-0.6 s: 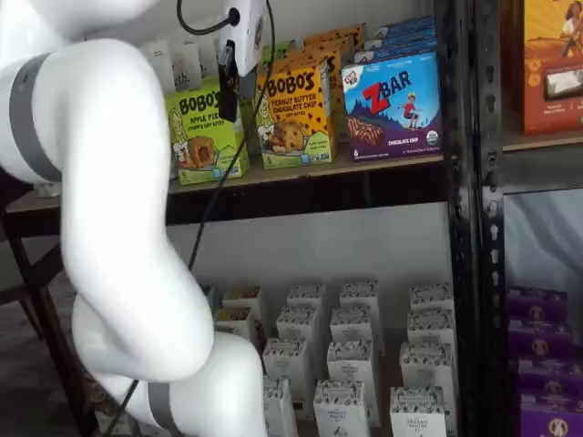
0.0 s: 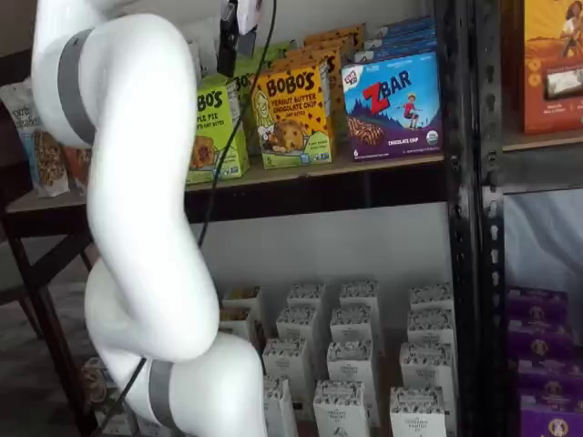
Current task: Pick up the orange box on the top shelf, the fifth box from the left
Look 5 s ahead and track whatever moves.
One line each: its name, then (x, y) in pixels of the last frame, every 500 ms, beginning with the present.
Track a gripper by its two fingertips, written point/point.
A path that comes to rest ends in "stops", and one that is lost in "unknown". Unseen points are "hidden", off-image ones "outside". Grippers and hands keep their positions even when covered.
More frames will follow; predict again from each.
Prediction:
gripper: (227, 72)/(246, 54) (224, 67)/(243, 46) (228, 79)/(247, 54) (245, 83)/(264, 52) (268, 89)/(284, 54) (275, 96)/(290, 63) (276, 101)/(290, 72) (279, 111)/(292, 84) (279, 116)/(291, 89) (281, 116)/(290, 95) (280, 116)/(289, 98)

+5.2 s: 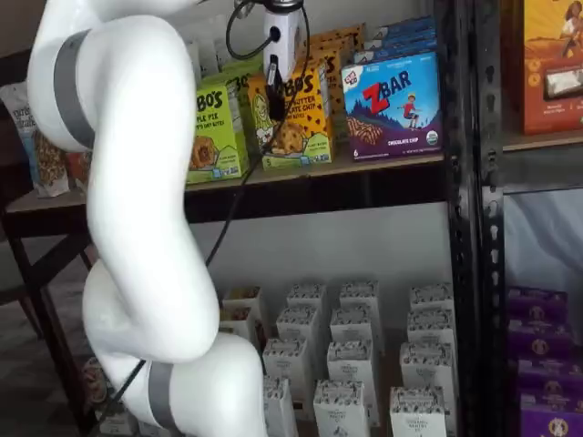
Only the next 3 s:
orange Bobo's peanut butter chocolate chip box: (291, 116) (291, 114) (288, 111) (282, 106) (276, 102) (269, 99) (264, 96)
gripper: (280, 116)/(288, 97) (280, 113)/(286, 99) (278, 107)/(284, 94) (275, 99)/(281, 87) (268, 93)/(275, 81) (261, 88)/(268, 75) (254, 87)/(262, 74)

